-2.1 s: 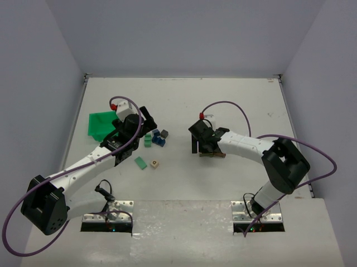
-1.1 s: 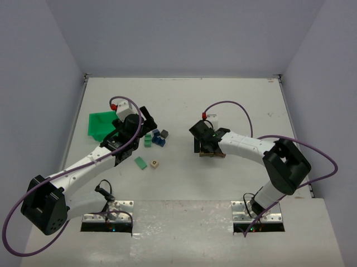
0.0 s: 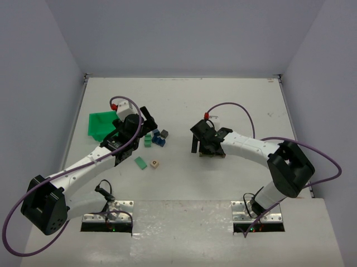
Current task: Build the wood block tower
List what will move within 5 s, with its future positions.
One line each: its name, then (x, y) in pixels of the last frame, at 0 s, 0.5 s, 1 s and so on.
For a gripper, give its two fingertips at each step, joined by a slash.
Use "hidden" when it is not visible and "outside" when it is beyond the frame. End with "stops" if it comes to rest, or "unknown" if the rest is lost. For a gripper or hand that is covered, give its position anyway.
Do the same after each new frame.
flat green rectangular block: (141, 163) (141, 163) (141, 163) (141, 163) (141, 163) (141, 163) (141, 163) hidden (140, 162) (174, 107) (211, 122)
robot's left gripper: (135, 125)/(153, 118) (134, 126)/(153, 119) (134, 126)/(152, 119) (134, 126)/(152, 119) (134, 126)/(152, 119) (129, 129)/(147, 120) (110, 152)/(124, 137) (105, 157)/(118, 140) (105, 156)/(118, 140) (109, 151)/(123, 136) (115, 143)/(132, 130)
robot's right gripper: (197, 149)/(213, 152) (197, 149)/(213, 152) (198, 149)/(214, 152) (196, 149)/(212, 152) (197, 148)/(214, 150) (190, 138)/(209, 137) (142, 161)/(156, 150) (136, 167)/(147, 158) (138, 165)/(141, 162) (162, 105)/(165, 102) (214, 127)/(215, 123)

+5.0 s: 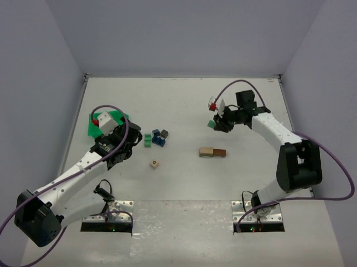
flat green rectangular block: (214, 125) (218, 139) (221, 149) (220, 149) stops
robot's left gripper: (115, 143)/(132, 130) (120, 131)/(139, 121) (121, 129)/(140, 120) (123, 129)/(142, 120) (123, 129)/(142, 121) (124, 128)/(143, 121) (124, 128)/(144, 121) stops
robot's right gripper: (214, 127)/(215, 124) (220, 141)/(221, 138) (222, 151)/(223, 147) (222, 153)/(223, 149) stops

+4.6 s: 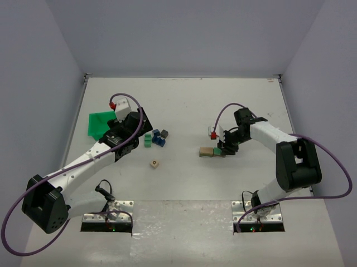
robot's left gripper: (126, 129)/(145, 122) (127, 129)/(146, 122) (128, 130)/(147, 123) (138, 129)/(157, 124) (155, 135)/(175, 133) (171, 141)/(189, 143) (174, 145)/(192, 149) (179, 146)/(196, 150) (180, 144)/(197, 149) (180, 145)/(197, 150) (166, 131)/(186, 132)
robot's right gripper: (220, 155)/(220, 149) (220, 155)/(220, 149) (220, 159)/(220, 144) (220, 144)/(221, 125) (219, 108)/(236, 98) (230, 140)/(249, 140) (229, 146)/(248, 146) (229, 149)/(246, 150) (227, 150)/(245, 150) (230, 148)/(248, 148) (227, 132)/(245, 132)

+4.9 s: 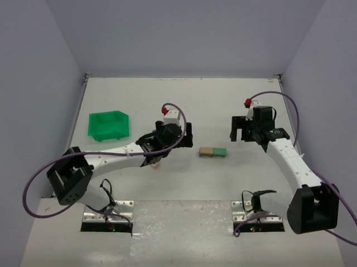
blue notched block: hidden (158, 141) (158, 141) (158, 141) (158, 141) (163, 143) (177, 128) (182, 126) (183, 128) stops
robot's left gripper: (173, 133)/(192, 135) (146, 140)/(166, 137) (137, 145)/(155, 139) (132, 147)/(150, 139) (131, 147)/(149, 139) (134, 144)/(152, 138) (164, 131)/(177, 139) (171, 125)/(180, 138) (176, 126)/(183, 138) (184, 128)/(188, 135) (185, 131)/(187, 134)
robot's right gripper: (231, 135)/(249, 135) (195, 130)/(211, 123) (174, 143)/(186, 134) (158, 151)/(169, 140) (158, 144)/(162, 140) (164, 144)/(167, 142) (181, 129)/(182, 129) (184, 131)/(184, 130) (185, 133)/(185, 132) (186, 134)/(185, 133) (186, 136)/(186, 134)

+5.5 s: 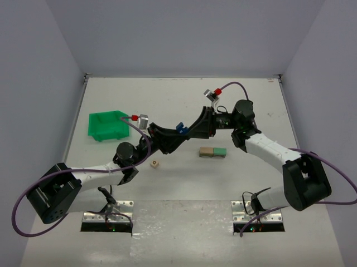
blue notched block: (182, 130) (182, 132) (185, 134) (185, 121) (185, 119) hidden hidden (179, 159) stops
robot's left gripper: (184, 130)/(186, 134) (184, 133)/(185, 136) (182, 133)/(184, 136) (180, 115)/(183, 117) (181, 120)/(186, 121) (172, 152)/(176, 154) (177, 155)/(180, 157) (171, 146)/(188, 156) (137, 130)/(157, 127) (123, 137)/(143, 129) (123, 138)/(142, 131)
robot's right gripper: (186, 136)/(186, 134) (187, 139)/(186, 137) (188, 142)/(188, 139) (190, 147)/(193, 138) (206, 129)/(223, 125) (216, 130)/(235, 127) (216, 132)/(235, 129) (214, 132)/(233, 127) (201, 137)/(203, 115) (189, 162)/(182, 144) (183, 165)/(179, 156)

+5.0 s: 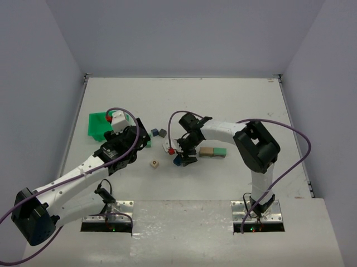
blue notched block: (179, 159) (179, 150) (202, 130) (212, 143) (213, 147) stops
robot's left gripper: (123, 138)/(142, 131) (123, 138)/(142, 130) (129, 137)/(148, 130) (137, 130)/(156, 126) (139, 129)/(158, 125) stops
robot's right gripper: (184, 166)/(178, 155) (180, 160)/(178, 156) (203, 134)/(204, 129) (213, 146)/(214, 141) (214, 151)/(214, 146) (214, 151)/(214, 147) (214, 152)/(214, 147) (214, 151)/(214, 147) (214, 152)/(214, 147) (214, 153)/(214, 147) (214, 159)/(214, 142)

